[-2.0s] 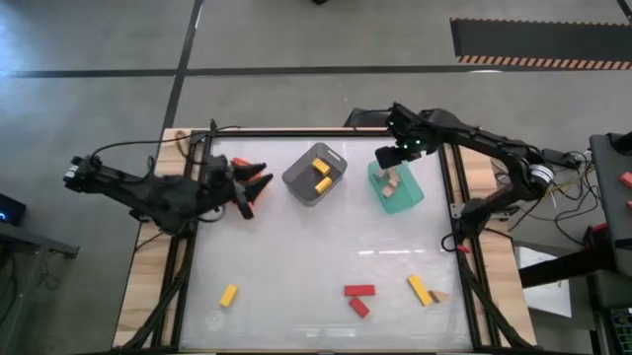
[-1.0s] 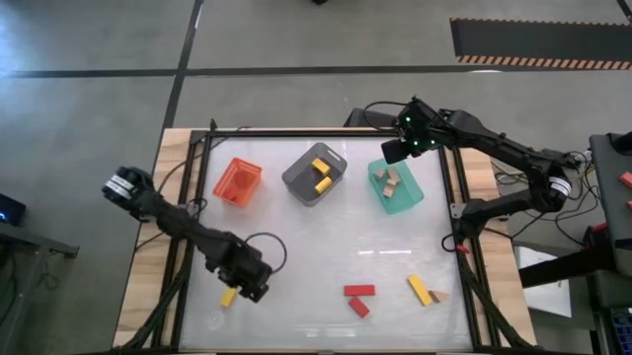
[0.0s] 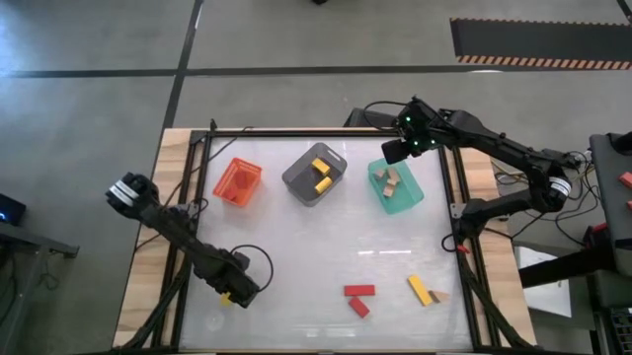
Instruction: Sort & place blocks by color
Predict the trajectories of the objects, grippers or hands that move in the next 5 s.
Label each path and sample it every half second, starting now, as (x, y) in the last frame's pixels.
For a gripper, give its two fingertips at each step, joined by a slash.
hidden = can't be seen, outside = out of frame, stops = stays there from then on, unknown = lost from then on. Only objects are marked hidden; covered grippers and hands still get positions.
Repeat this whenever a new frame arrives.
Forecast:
short yellow block: (229, 295) (231, 295) (251, 263) (276, 217) (292, 189) (298, 182) hidden hidden (306, 179) stops
robot's left gripper: (223, 290)/(233, 296) (227, 292)/(233, 296) (254, 270)/(259, 274) (276, 210)/(279, 215) (290, 174)/(292, 182) (303, 169)/(305, 176) (309, 148)/(314, 152) (312, 159)/(317, 162) (306, 171)/(311, 174) (303, 171)/(311, 176) (304, 160)/(312, 166)
robot's right gripper: (392, 153)/(398, 151) (392, 154)/(398, 152) (378, 160)/(383, 157) (345, 166)/(347, 161) (338, 176)/(336, 164) (338, 179)/(335, 167) (348, 173)/(346, 162) (353, 173)/(350, 161) (352, 171)/(350, 160) (353, 173)/(352, 164) (366, 196)/(370, 190)

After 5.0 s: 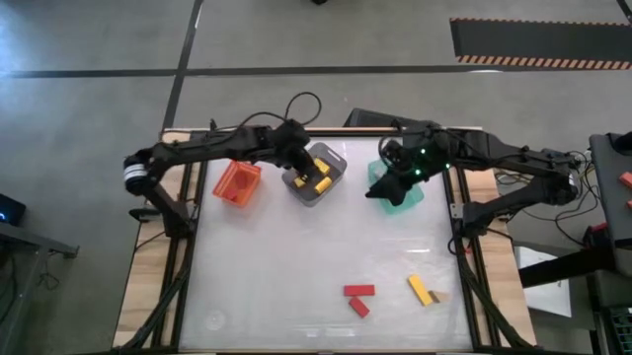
long red block: (359, 290) (359, 290) (359, 290) (359, 290) (359, 290) (359, 290) (359, 290) (362, 286) (361, 266) (347, 219) (335, 179)
robot's left gripper: (304, 160)/(312, 166) (299, 144)/(304, 152) (288, 137)/(294, 146) (288, 137)/(293, 146) (288, 137)/(293, 146) (288, 137)/(293, 146) (288, 137)/(293, 146) (288, 137)/(293, 146) (291, 132)/(296, 141) (298, 126)/(302, 136) (305, 150)/(306, 161)
robot's right gripper: (366, 196)/(370, 190) (387, 245)/(388, 234) (377, 277)/(377, 264) (370, 287)/(369, 275) (368, 293)/(367, 281) (371, 297)/(369, 285) (369, 296)/(367, 284) (369, 293)/(368, 286) (372, 276)/(372, 269) (355, 225)/(356, 218) (337, 194)/(335, 188)

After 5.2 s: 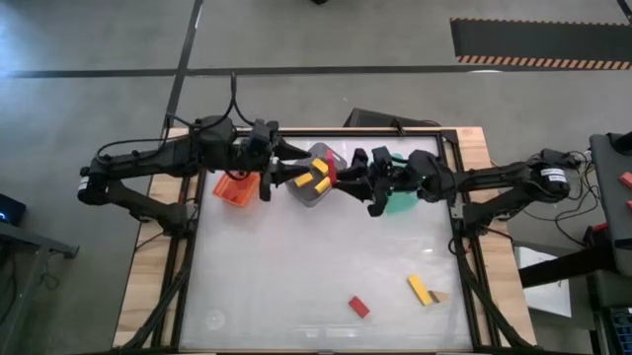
long red block: (331, 168) (332, 164) (332, 164) (326, 165) (295, 169) (274, 173) (257, 176) (243, 179) (239, 182) stops
robot's left gripper: (310, 155)/(310, 167) (330, 156)/(331, 166) (340, 157)/(340, 164) (338, 160)/(339, 166) (308, 164)/(312, 168) (259, 165)/(265, 169) (239, 174)/(245, 177) (237, 177)/(244, 181) (238, 173)/(246, 177) (251, 162)/(259, 166) (265, 136)/(272, 140)
robot's right gripper: (334, 183)/(331, 176) (333, 178)/(330, 172) (333, 177)/(330, 171) (332, 182)/(328, 172) (344, 181)/(343, 172) (350, 179)/(350, 172) (349, 180)/(350, 173) (349, 181)/(350, 173) (349, 181)/(350, 174) (352, 200)/(354, 197) (378, 244)/(385, 243)

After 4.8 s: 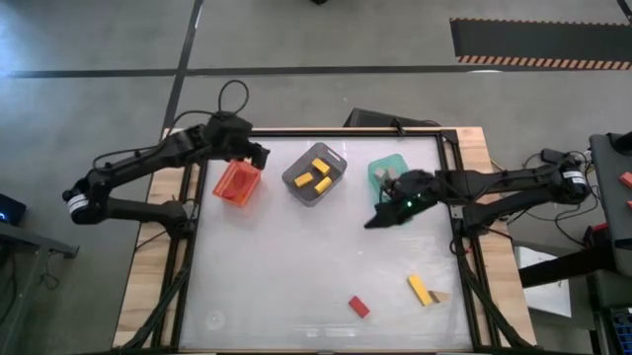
long yellow block: (420, 290) (420, 290) (420, 290) (420, 290) (420, 290) (423, 291) (426, 291) (421, 282) (384, 234) (351, 189) (336, 165)
robot's left gripper: (261, 148)/(269, 151) (267, 128)/(274, 131) (269, 132)/(276, 135) (270, 131)/(277, 135) (270, 131)/(277, 134) (270, 131)/(277, 134) (270, 131)/(276, 134) (270, 127)/(276, 130) (277, 122)/(282, 125) (288, 132)/(291, 137) (286, 123)/(287, 128)
robot's right gripper: (364, 227)/(369, 226) (397, 272)/(406, 268) (410, 289)/(419, 283) (409, 287)/(418, 280) (409, 286)/(418, 279) (413, 285)/(422, 278) (413, 287)/(422, 280) (418, 284)/(420, 283) (386, 242)/(388, 241) (350, 167)/(351, 166) (329, 148)/(330, 147)

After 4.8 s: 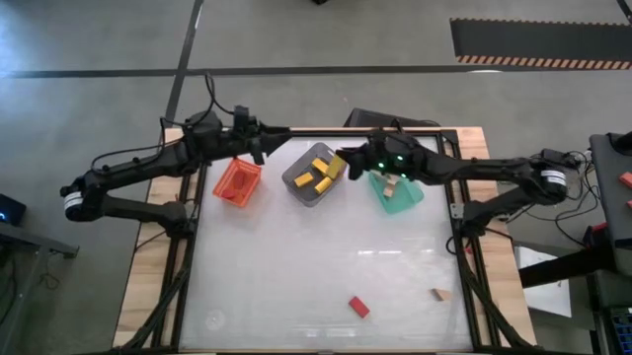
long yellow block: (336, 165) hidden (322, 174) (315, 184) (314, 187) stops
robot's left gripper: (289, 130)/(291, 135) (278, 116)/(279, 122) (277, 116)/(277, 121) (277, 117)/(277, 122) (277, 117)/(278, 122) (279, 119)/(279, 125) (283, 121)/(284, 126) stops
robot's right gripper: (337, 151)/(339, 150) (318, 150)/(320, 148) (310, 157)/(312, 155) (306, 166)/(309, 164) (305, 171)/(310, 167) (336, 175)/(341, 172) (369, 216)/(373, 212) (394, 252)/(401, 243) (431, 286)/(436, 272) (439, 299)/(446, 288) (437, 300)/(444, 289)

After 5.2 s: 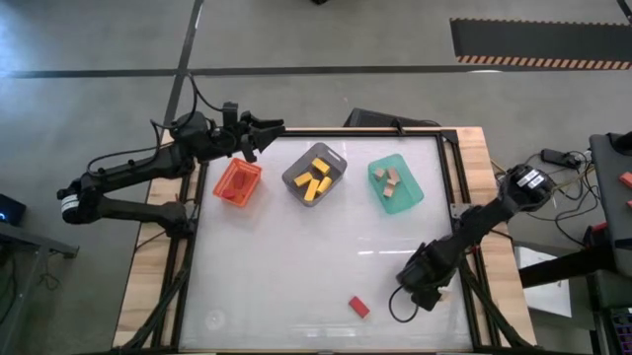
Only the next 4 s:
wooden triangle block: (441, 295) (441, 293) (433, 294) (402, 252) (390, 204) (396, 184) (403, 188) (403, 188) (405, 194)
robot's right gripper: (437, 299)/(444, 288) (440, 297)/(443, 290) (429, 295)/(430, 293) (400, 260)/(401, 259) (372, 196)/(374, 195) (394, 173)/(396, 172) (399, 185)/(400, 183) (398, 185)/(400, 184) (394, 184)/(399, 180)

